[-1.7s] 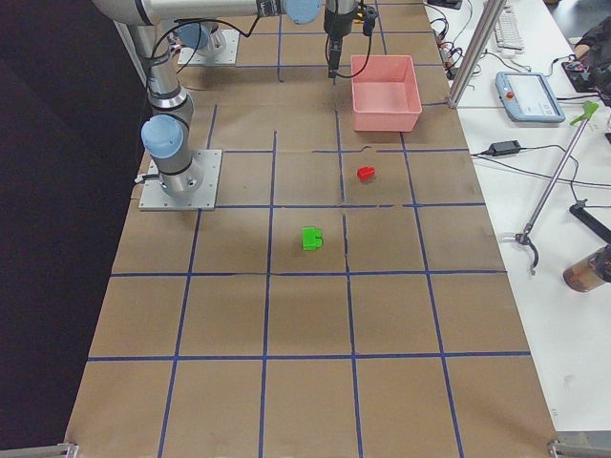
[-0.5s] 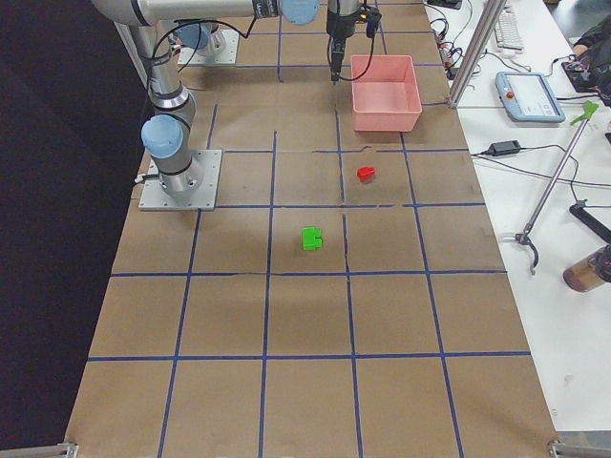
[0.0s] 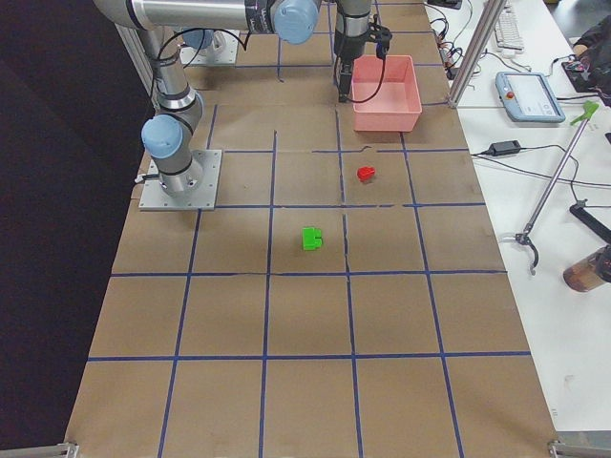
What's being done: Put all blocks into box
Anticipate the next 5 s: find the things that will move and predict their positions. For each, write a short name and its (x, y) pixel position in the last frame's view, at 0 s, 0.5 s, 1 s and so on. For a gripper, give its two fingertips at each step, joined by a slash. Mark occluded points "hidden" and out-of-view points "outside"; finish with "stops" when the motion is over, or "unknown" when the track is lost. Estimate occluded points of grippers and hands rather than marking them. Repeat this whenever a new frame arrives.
green block: (312, 239) (312, 239) (312, 239) (312, 239) (312, 239) (312, 239) (312, 239) (312, 238) (312, 237) (322, 227) (338, 212)
blue block: hidden (302, 15) (302, 15) (302, 15) (302, 15) (302, 15) (302, 15) (302, 14) (302, 12) (319, 11) (343, 11)
robot's left gripper: outside outside outside outside outside/(318, 3) (307, 4)/(317, 12) (302, 8)/(311, 17) (300, 12)/(309, 20) (303, 13)/(306, 16) (319, 10)/(319, 10) (348, 12)/(349, 12)
robot's right gripper: (345, 85)/(343, 106) (345, 133)/(341, 158) (336, 180)/(334, 208) (328, 205)/(328, 232) (321, 217)/(322, 243) (318, 222)/(320, 247) (317, 225)/(318, 249) (316, 229)/(317, 249) (317, 231)/(318, 248) (326, 229)/(327, 246) (345, 207)/(346, 224)

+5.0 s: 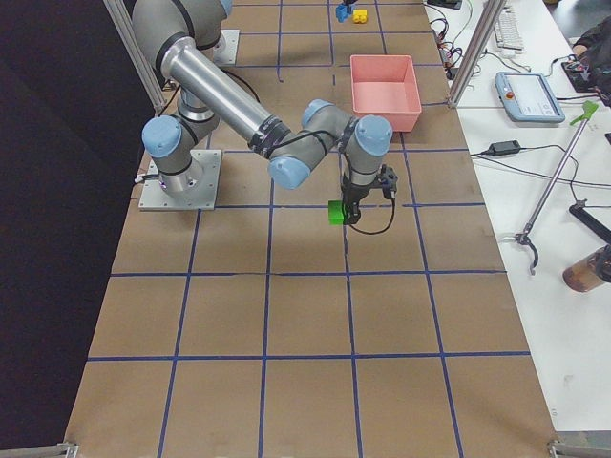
green block: (338, 212) (352, 181) (366, 153) (378, 130) (389, 107) (387, 101) (377, 104) (368, 107) stops
blue block: (343, 11) hidden hidden hidden (375, 95) stops
robot's left gripper: (348, 12)/(349, 12) (383, 34)/(384, 35) (392, 58)/(400, 58) (385, 56)/(403, 56) (370, 25)/(383, 31) outside/(360, 7) outside/(358, 9) (357, 6)/(356, 16) (356, 9)/(356, 18) (356, 11)/(356, 20) (356, 14)/(357, 20)
robot's right gripper: (345, 207)/(346, 224) (362, 175)/(364, 192) (370, 145)/(372, 161) (377, 130)/(379, 145) (395, 105)/(397, 118) (391, 79)/(392, 90) (387, 86)/(388, 98) (388, 74)/(389, 91) (392, 66)/(392, 83) (385, 92)/(389, 113) (376, 124)/(384, 146)

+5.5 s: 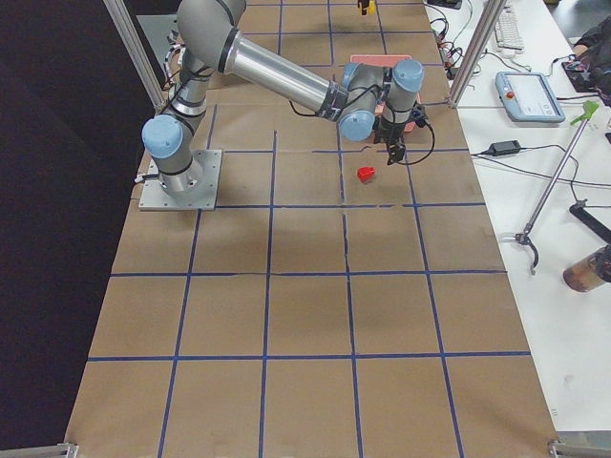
red block: (366, 174) (366, 174) (366, 174) (366, 174) (366, 174) (372, 154) (380, 123) (388, 92) (389, 89) (386, 99) (385, 106)
yellow block: (368, 7) (374, 15) hidden hidden hidden hidden hidden (399, 110) stops
robot's left gripper: (360, 9)/(363, 15) (368, 20)/(377, 24) (380, 48)/(394, 49) (387, 71)/(403, 71) (382, 72)/(401, 72) (381, 51)/(400, 54) (362, 7)/(370, 18) outside outside stops
robot's right gripper: (377, 143)/(389, 163) (370, 158)/(384, 177) (365, 162)/(378, 180) (367, 166)/(376, 179) (369, 169)/(374, 176) (380, 163)/(383, 169) (394, 130)/(397, 136) (399, 88)/(399, 94) (397, 83)/(397, 89) (399, 81)/(398, 95) (402, 63)/(401, 81)

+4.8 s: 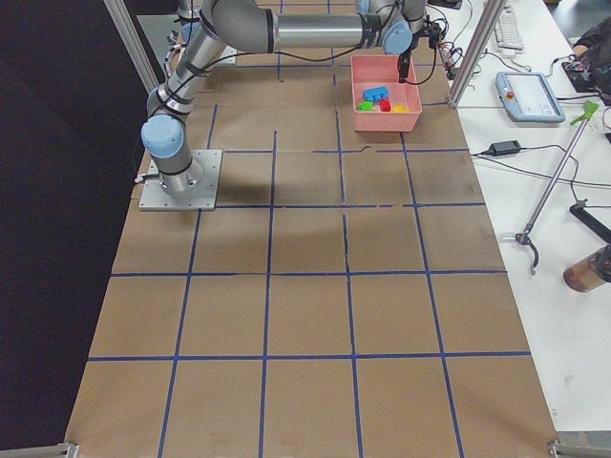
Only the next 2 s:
robot's right gripper: (402, 67)/(401, 85) (389, 69)/(390, 88) (352, 73)/(352, 93) (339, 62)/(339, 80) (339, 63)/(340, 81)

